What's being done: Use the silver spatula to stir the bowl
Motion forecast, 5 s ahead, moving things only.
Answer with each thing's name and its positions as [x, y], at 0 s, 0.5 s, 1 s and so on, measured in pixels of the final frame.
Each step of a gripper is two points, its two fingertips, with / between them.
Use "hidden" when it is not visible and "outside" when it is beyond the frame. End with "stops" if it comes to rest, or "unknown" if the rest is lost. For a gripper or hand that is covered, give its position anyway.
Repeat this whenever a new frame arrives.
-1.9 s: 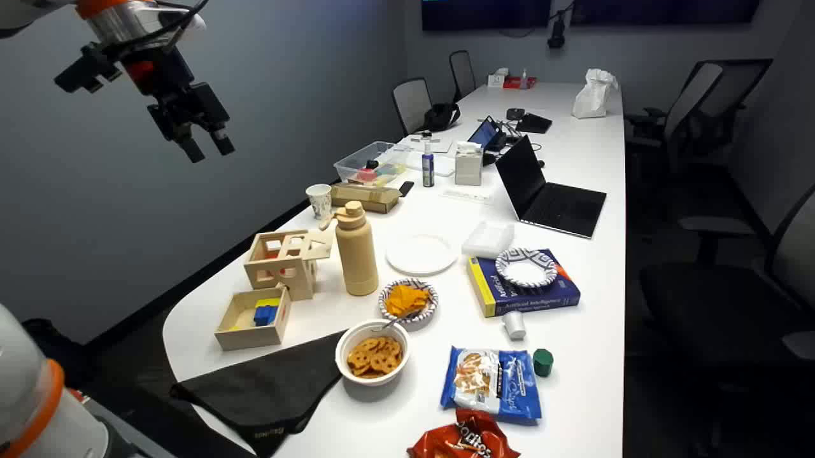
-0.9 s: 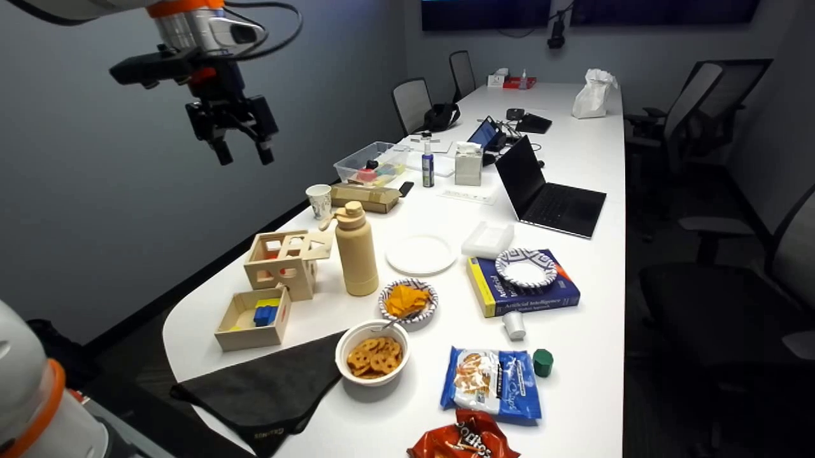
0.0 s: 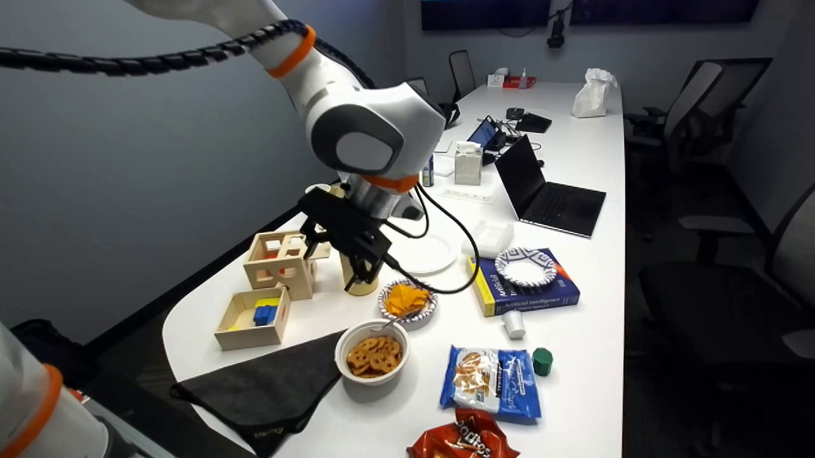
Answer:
silver spatula: [399, 318] [399, 318] hidden hidden hidden hidden hidden hidden hidden [360, 284] [359, 295]
orange chip: [400, 302] [400, 302] hidden hidden hidden hidden hidden [353, 304] stops
gripper: [346, 287]/[308, 259] [365, 317]/[333, 288] [379, 333]/[351, 302] [386, 348]/[362, 314] [381, 347]/[362, 310] [373, 344]/[358, 310] [364, 333]/[359, 321] [358, 330]/[357, 329] [361, 319]/[361, 318] [348, 290]/[348, 288] [330, 297]/[330, 295]

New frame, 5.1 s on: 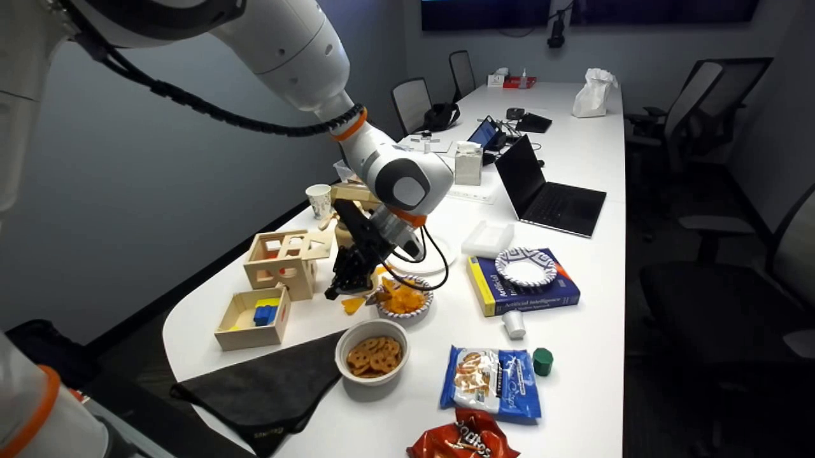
silver spatula: [359, 298] [366, 302] [368, 290] [370, 292] [372, 294] [377, 293] [382, 293] [371, 295] stops
gripper: [330, 299]/[329, 298] [337, 303]/[337, 302] [344, 293]/[343, 292] [342, 295]/[342, 294] [346, 298]/[345, 297] [359, 297]/[358, 296] [361, 296]/[360, 295] [350, 297]/[350, 296] [342, 290]/[341, 289] stops

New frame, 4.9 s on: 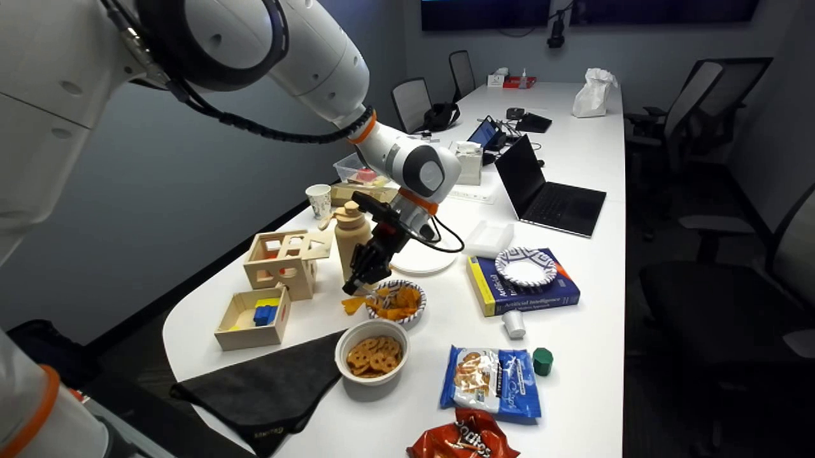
gripper: [348, 294]/[348, 293] [333, 283]/[332, 282] [329, 285]/[329, 284] [341, 288]/[340, 287] [347, 286]/[346, 285] [337, 281]/[336, 280] [336, 285]/[335, 284] [347, 288]/[346, 287] [348, 284]/[347, 283] [338, 280]/[337, 279] [333, 282]/[332, 281]

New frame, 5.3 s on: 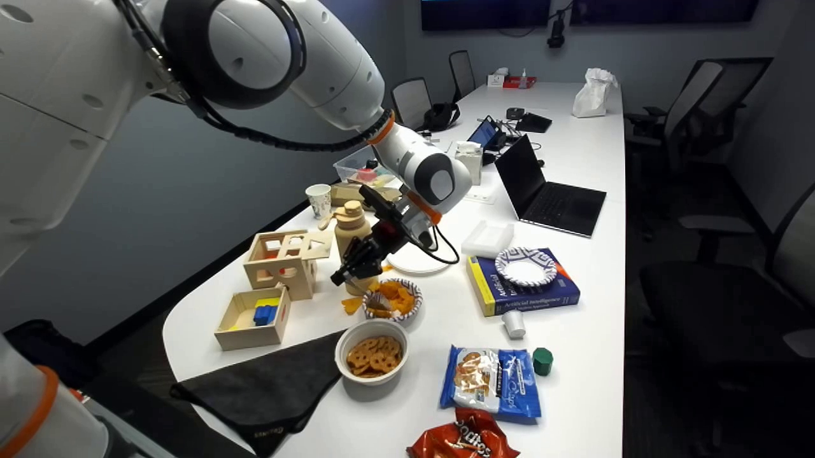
silver spatula: [364, 293] [365, 288] [362, 286] [357, 290] [364, 293] [366, 290] [365, 290] [368, 288] [379, 294] [390, 307] [389, 313]
gripper: [335, 284]/[335, 283] [342, 283]/[341, 282] [338, 279]/[337, 278] [331, 282]/[331, 281] [338, 287]/[338, 286] [345, 288]/[344, 287] [340, 286]/[339, 285] [340, 286]/[340, 285] [356, 293]/[355, 292] [365, 312]/[364, 311] [365, 320]/[364, 319]

